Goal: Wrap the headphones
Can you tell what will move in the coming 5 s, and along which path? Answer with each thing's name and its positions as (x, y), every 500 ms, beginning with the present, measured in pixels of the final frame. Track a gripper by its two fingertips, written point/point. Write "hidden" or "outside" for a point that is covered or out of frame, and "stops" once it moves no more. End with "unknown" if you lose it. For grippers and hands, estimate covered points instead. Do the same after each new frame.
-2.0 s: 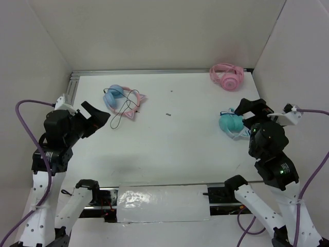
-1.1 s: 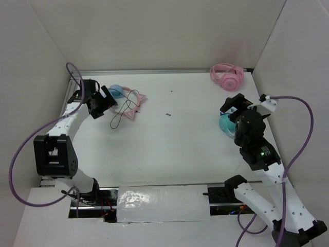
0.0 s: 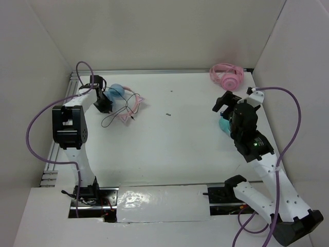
blue and pink cat-ear headphones: (122, 101) (144, 94) (148, 107) (149, 110) (149, 117) (138, 127) (134, 126) (138, 122) (141, 112) (146, 97) (147, 87)
robot's left gripper: (111, 112)/(111, 111) (127, 99)/(127, 99) (131, 114)/(131, 114) (134, 117)/(135, 117) (136, 123)/(136, 123) (122, 138)/(123, 137) (118, 137)/(118, 137) (122, 128)/(122, 128) (126, 115)/(126, 115) (132, 104)/(132, 104) (134, 94)/(134, 94)
robot's right gripper: (219, 98)/(237, 106) (186, 114)/(203, 111) (179, 133)/(191, 124) (168, 131)/(178, 122) (172, 118)/(172, 118) (224, 106)/(224, 106) (237, 108)/(237, 108) (201, 119)/(218, 124) (183, 128)/(197, 121) (164, 133)/(175, 125) (156, 130)/(159, 127)

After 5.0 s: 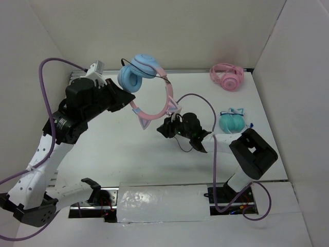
blue and pink cat-ear headphones: (147, 87) (144, 78) (139, 75) (137, 91) (140, 98) (143, 97) (147, 93) (154, 115) (148, 116) (145, 103) (143, 92)
robot's left gripper: (133, 95)/(134, 95) (131, 91)/(131, 91) (133, 91)/(133, 91) (128, 107)/(128, 107) (130, 112)/(130, 112) (129, 111)/(129, 111) (136, 102)/(136, 102) (141, 126)/(142, 126) (135, 127)/(135, 127) (134, 111)/(134, 111) (133, 103)/(133, 103)
robot's right gripper: (156, 129)/(160, 126) (152, 144)/(153, 143) (144, 150)/(144, 150) (158, 140)/(158, 140) (175, 132)/(175, 132) (185, 111)/(185, 111) (157, 125)/(157, 125) (185, 65)/(185, 65) (205, 72)/(205, 72) (171, 107)/(171, 107) (153, 117)/(153, 117)

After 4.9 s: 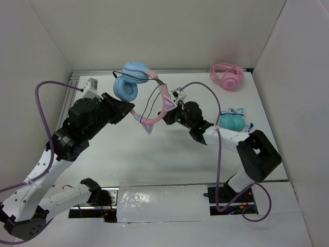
blue and pink cat-ear headphones: (143, 94) (142, 82) (144, 81) (145, 93) (152, 100) (158, 112) (164, 115) (167, 115) (169, 116) (163, 115) (160, 112)
robot's left gripper: (133, 104)/(133, 104) (134, 96)/(134, 96) (134, 97)/(134, 97) (133, 108)/(133, 108) (140, 114)/(140, 114) (143, 120)/(143, 120) (147, 126)/(147, 126) (154, 122)/(154, 122) (154, 121)/(154, 121) (148, 118)/(148, 118) (144, 120)/(144, 119)
robot's right gripper: (158, 113)/(158, 113) (140, 131)/(140, 131) (142, 144)/(142, 144) (154, 141)/(154, 141) (147, 146)/(147, 146) (146, 138)/(146, 138) (178, 119)/(178, 119) (183, 112)/(183, 112) (187, 111)/(187, 111) (177, 111)/(177, 111) (172, 103)/(172, 103)

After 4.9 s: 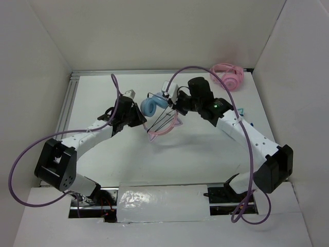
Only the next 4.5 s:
blue and pink cat-ear headphones: (160, 114) (159, 104) (150, 106) (139, 113) (133, 121) (132, 124) (134, 127) (136, 128) stops
robot's left gripper: (144, 120)/(145, 120) (144, 111)/(144, 111) (138, 111)/(138, 111) (125, 119)/(125, 119) (120, 128)/(120, 128) (118, 133)/(118, 133) (117, 137)/(122, 136) (114, 140)/(123, 137) (109, 129)/(125, 123) (110, 138)/(122, 134)
robot's right gripper: (170, 105)/(170, 105) (179, 97)/(179, 96) (172, 100)/(172, 100) (155, 106)/(155, 106) (148, 113)/(148, 112) (145, 112)/(146, 112) (151, 118)/(153, 117) (153, 121)/(159, 120) (160, 113)/(174, 109) (205, 112)/(222, 113)

